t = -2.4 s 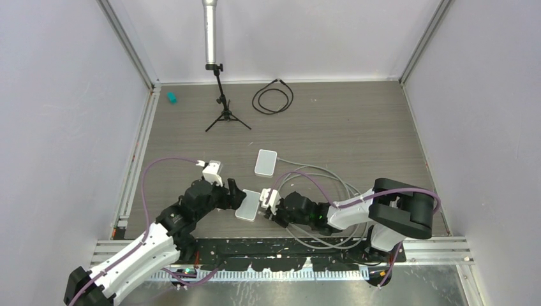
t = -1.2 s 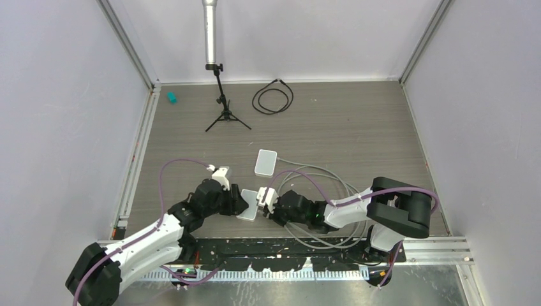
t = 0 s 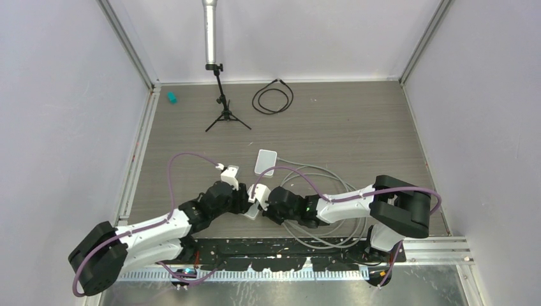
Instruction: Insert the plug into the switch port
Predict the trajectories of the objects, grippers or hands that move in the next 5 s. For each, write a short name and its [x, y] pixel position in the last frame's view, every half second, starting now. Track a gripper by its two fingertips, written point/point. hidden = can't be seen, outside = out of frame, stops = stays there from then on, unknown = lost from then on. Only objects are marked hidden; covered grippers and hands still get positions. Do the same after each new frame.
white switch box: [249, 205] [249, 205] [246, 202] [245, 201] [244, 202] [244, 203] [245, 202] [247, 201] [247, 201] [243, 205] [239, 212]
robot's left gripper: [245, 200]/[254, 202] [245, 200]/[253, 201] [231, 189]/[252, 193] [221, 190]/[243, 193] [218, 196]/[238, 197] [220, 199]/[240, 199] [220, 201]/[240, 201] [226, 194]/[248, 195] [230, 188]/[253, 190] [231, 179]/[254, 181] [223, 182]/[246, 184]
robot's right gripper: [265, 211]/[265, 211] [265, 210]/[265, 210] [262, 213]/[267, 204] [264, 206]/[275, 194] [284, 192]/[302, 186] [301, 172]/[322, 172] [297, 175]/[318, 173] [296, 175]/[317, 173] [301, 170]/[322, 167] [304, 164]/[326, 162] [303, 165]/[325, 163]

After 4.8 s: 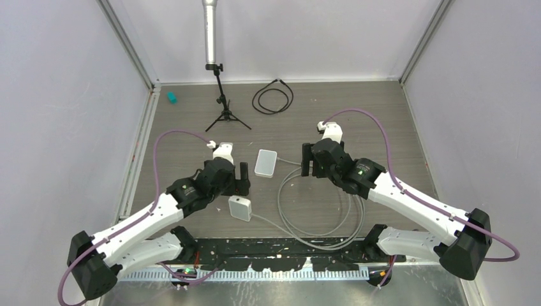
coiled black cable: [273, 97] [273, 97] [273, 97] [272, 97] [271, 97] [267, 96] [266, 96] [266, 96] [266, 96] [299, 121] [316, 135]
robot's left gripper: [226, 181]/[249, 183] [219, 181]/[243, 182] [216, 178]/[240, 179] [204, 172]/[228, 171] stops
robot's right gripper: [304, 165]/[325, 163] [303, 166]/[324, 164] [302, 153]/[323, 154] [291, 101]/[305, 109] [282, 100]/[292, 109] [281, 105]/[281, 105] [290, 112]/[290, 112] [267, 96]/[267, 96] [269, 104]/[269, 104] [311, 131]/[311, 131] [331, 124]/[339, 129]

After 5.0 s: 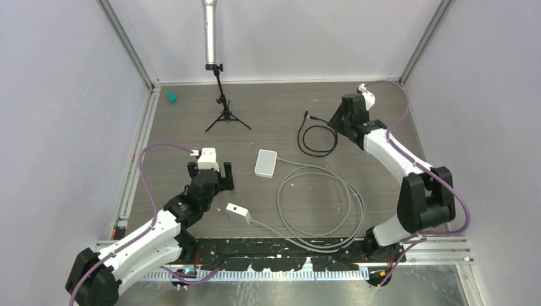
coiled black cable: [317, 136] [317, 136] [317, 136] [317, 136] [317, 136] [321, 141] [315, 144] [309, 153] [303, 149] [325, 157] [318, 187]
robot's left gripper: [207, 171]/[230, 171] [213, 157]/[237, 157] [219, 147]/[242, 146] [220, 148]/[242, 146] [222, 151]/[244, 150] [224, 150]/[245, 148] [225, 143]/[245, 142] [226, 147]/[246, 146] [229, 148]/[249, 147] [231, 149]/[251, 148] [246, 148]/[265, 150]
robot's right gripper: [330, 123]/[337, 127] [310, 128]/[319, 133] [308, 123]/[317, 127] [296, 121]/[307, 124] [299, 120]/[307, 121] [306, 126]/[306, 126] [304, 120]/[304, 120] [291, 143]/[291, 143] [288, 142]/[288, 142] [317, 128]/[317, 128] [303, 169]/[303, 169]

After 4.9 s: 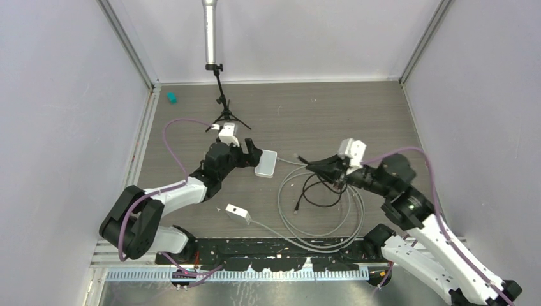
white switch box: [238, 214] [238, 215] [237, 218] [236, 229] stops
coiled black cable: [320, 187] [304, 190] [304, 191] [304, 192] [304, 191] [304, 191] [307, 194] [310, 199] [315, 207] [313, 209] [311, 211]
robot's left gripper: [242, 148]/[261, 150] [263, 149]/[276, 155] [274, 150]/[281, 162] [282, 159]/[285, 172] [283, 162]/[286, 175] [283, 161]/[286, 175] [286, 163]/[289, 177] [285, 161]/[287, 177] [272, 185]/[269, 216] [276, 202]/[272, 227] [278, 203]/[275, 224]
robot's right gripper: [306, 164]/[307, 163] [285, 174]/[285, 174] [286, 175]/[286, 175] [285, 182]/[285, 182] [283, 183]/[283, 182] [286, 181]/[286, 181] [287, 182]/[287, 181] [293, 180]/[293, 180] [301, 193]/[301, 192] [286, 211]/[285, 211] [283, 211]/[283, 211]

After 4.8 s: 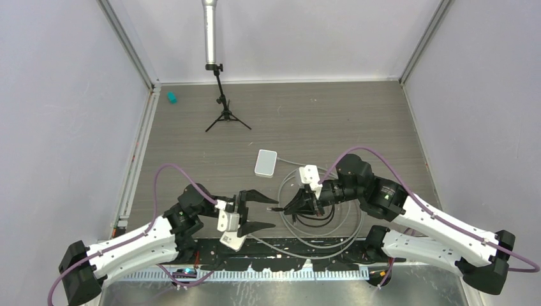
coiled black cable: [311, 210] [310, 212] [310, 213] [309, 209] [300, 201] [295, 199] [295, 199] [296, 200] [300, 203] [305, 207] [307, 209]
robot's left gripper: [278, 204]/[275, 225] [276, 205]/[274, 222] [274, 210]/[274, 216] [275, 206]/[275, 207] [264, 191]/[265, 191] [256, 192]/[256, 192] [259, 196]/[259, 196] [252, 194]/[259, 195] [247, 183]/[256, 209] [265, 191]/[270, 220] [268, 191]/[271, 222]
robot's right gripper: [284, 210]/[284, 210] [282, 211]/[282, 211] [282, 211]/[282, 211] [287, 219]/[285, 196] [283, 202]/[285, 184] [271, 203]/[272, 188] [265, 197]/[265, 189] [264, 191]/[264, 191] [276, 198]/[276, 198] [276, 201]/[276, 201] [273, 205]/[273, 205]

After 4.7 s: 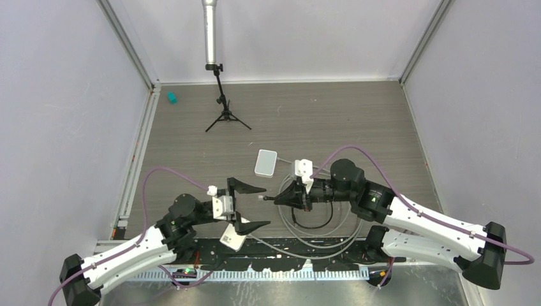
coiled black cable: [307, 209] [306, 210] [306, 210] [306, 210] [306, 210] [306, 211] [305, 211] [304, 211] [305, 210] [309, 202] [316, 194]
robot's left gripper: [267, 191]/[271, 221] [269, 193]/[271, 225] [267, 196]/[269, 223] [265, 195]/[267, 218] [267, 199]/[269, 214] [268, 205]/[268, 207] [267, 209]/[267, 212] [267, 211]/[267, 213] [265, 201]/[267, 216] [236, 163]/[258, 171] [239, 158]/[258, 158]
robot's right gripper: [275, 200]/[275, 200] [272, 203]/[272, 203] [271, 203]/[271, 202] [272, 203]/[272, 202] [275, 205]/[275, 204] [276, 208]/[275, 205] [274, 218]/[273, 206] [271, 213]/[271, 206] [271, 209]/[271, 209] [288, 177]/[288, 177] [290, 162]/[290, 162]

